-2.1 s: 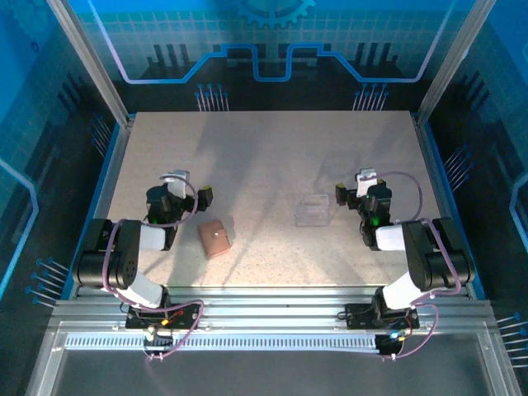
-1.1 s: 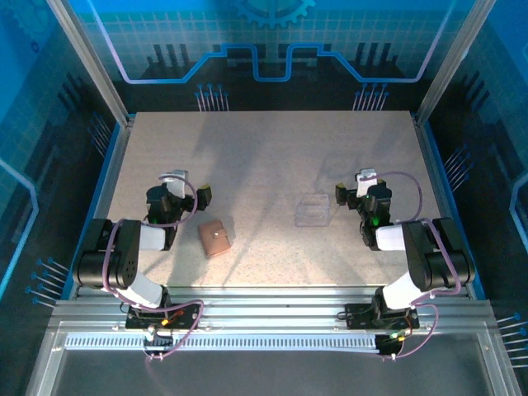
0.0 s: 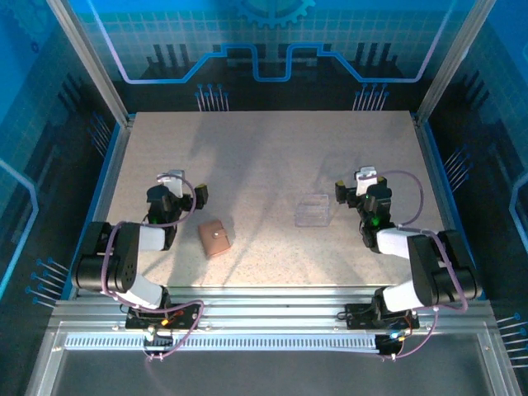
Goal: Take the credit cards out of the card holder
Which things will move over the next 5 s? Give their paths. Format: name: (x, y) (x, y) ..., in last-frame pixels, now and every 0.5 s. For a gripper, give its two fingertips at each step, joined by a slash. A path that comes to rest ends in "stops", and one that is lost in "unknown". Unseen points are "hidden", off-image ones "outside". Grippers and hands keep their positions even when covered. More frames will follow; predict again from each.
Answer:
brown leather card holder: (214, 238) (214, 238) (214, 238) (214, 238) (216, 238) (218, 238) (232, 236) (247, 236) (253, 239) (254, 244) (255, 250)
clear plastic card stand: (313, 210) (313, 210) (313, 210) (313, 210) (298, 207) (283, 203) (277, 202) stops
robot's left gripper: (176, 184)/(202, 185) (172, 172)/(200, 168) (187, 199)/(212, 190) (192, 226)/(215, 215) (193, 229)/(216, 217) (198, 238)/(221, 227) (221, 235)/(243, 229) (237, 235)/(255, 229) (242, 241)/(257, 234) (241, 250)/(257, 243) (241, 253)/(257, 245)
robot's right gripper: (343, 182)/(371, 178) (328, 178)/(357, 172) (313, 203)/(336, 204) (308, 214)/(331, 217) (283, 208)/(306, 209) (270, 204)/(293, 204) (270, 208)/(291, 206) (259, 240)/(272, 238) (259, 245)/(268, 244) (258, 264)/(267, 262) (266, 262)/(278, 259)

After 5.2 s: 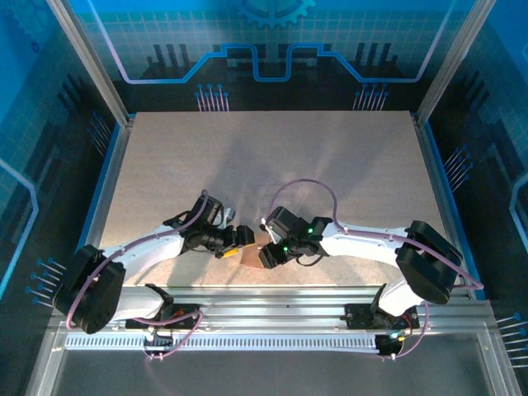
robot's left gripper: (238, 250)/(254, 243) (244, 240)/(246, 238) (251, 240)/(251, 240) (250, 241)/(250, 241) (249, 241)/(249, 241) (248, 241)/(248, 241) (248, 241)/(248, 241) (247, 243)/(248, 242) (241, 230)/(246, 226) (232, 230)/(238, 225) (230, 230)/(235, 225)
robot's right gripper: (265, 260)/(277, 253) (264, 257)/(269, 245) (261, 253)/(264, 242) (258, 252)/(260, 241) (258, 254)/(260, 243) (258, 251)/(259, 247) (259, 250)/(260, 247) (262, 250)/(267, 241) (251, 244)/(263, 239) (249, 247)/(271, 243) (256, 247)/(271, 245)

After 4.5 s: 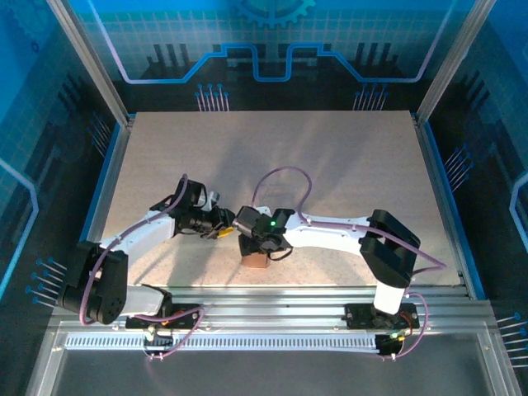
robot's left gripper: (232, 230)/(238, 225) (230, 230)/(235, 225) (230, 230)/(236, 225) (233, 231)/(239, 227) (239, 231)/(248, 227) (240, 239)/(258, 238) (241, 244)/(263, 247) (246, 246)/(269, 247) (243, 248)/(269, 252) (240, 247)/(264, 252) (234, 238)/(258, 242)
robot's right gripper: (249, 247)/(271, 243) (256, 247)/(271, 245) (265, 245)/(274, 244) (277, 248)/(282, 247) (277, 247)/(278, 247) (276, 248)/(276, 248) (282, 250)/(282, 250) stops

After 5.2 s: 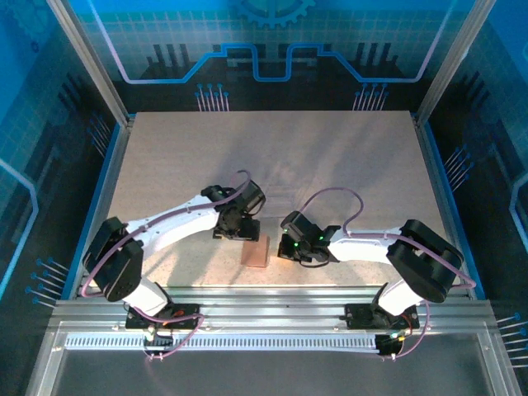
brown leather card holder: (256, 251) (255, 249) (248, 245) (252, 244) (253, 245) (258, 246) (262, 246) stops
red credit card: hidden hidden hidden (248, 245) (250, 245) (253, 245) (256, 246) (257, 246) (258, 245) (261, 243) (257, 245)
robot's left gripper: (227, 235)/(251, 237) (222, 242)/(243, 237) (220, 239)/(237, 232) (222, 236)/(236, 230) (245, 236)/(250, 234) (263, 242)/(267, 240) (273, 246)/(276, 245) (274, 245)/(276, 244) (268, 238)/(270, 237) (260, 242)/(262, 241) (257, 246)/(259, 245)
robot's right gripper: (282, 251)/(282, 251) (275, 242)/(275, 242) (256, 232)/(256, 232) (255, 231)/(255, 231) (279, 231)/(279, 231) (298, 240)/(298, 240) (300, 241)/(305, 242) (285, 244)/(297, 248) (282, 248)/(284, 248) (285, 243)/(286, 243) (282, 243)/(282, 243)

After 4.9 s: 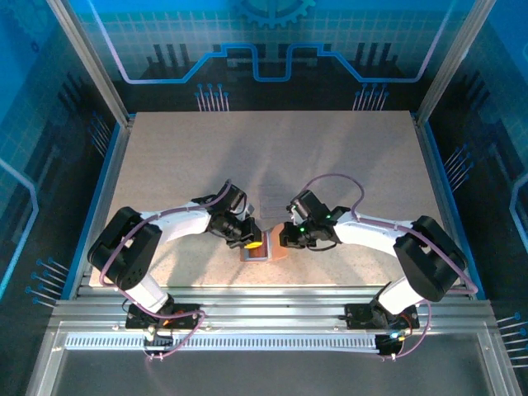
robot's right gripper: (282, 243)/(283, 243) (285, 244)/(295, 245) (275, 230)/(282, 230) (267, 243)/(270, 243) (276, 249)/(278, 249) (275, 248)/(277, 248) (266, 240)/(270, 240) (262, 240)/(264, 240) (267, 244)/(269, 244) (266, 244)/(269, 244) (262, 242)/(266, 243)

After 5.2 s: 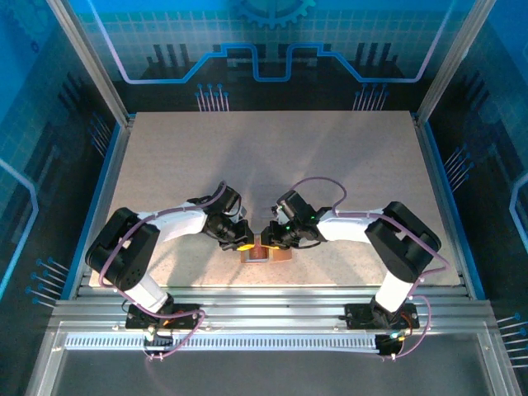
robot's right gripper: (262, 243)/(267, 245) (264, 244)/(269, 245) (266, 243)/(272, 245) (268, 241)/(274, 242) (265, 240)/(270, 241) (264, 247)/(271, 248) (281, 240)/(291, 242) (294, 243)/(303, 244) (262, 239)/(267, 240) (268, 243)/(274, 244) (268, 246)/(273, 247)

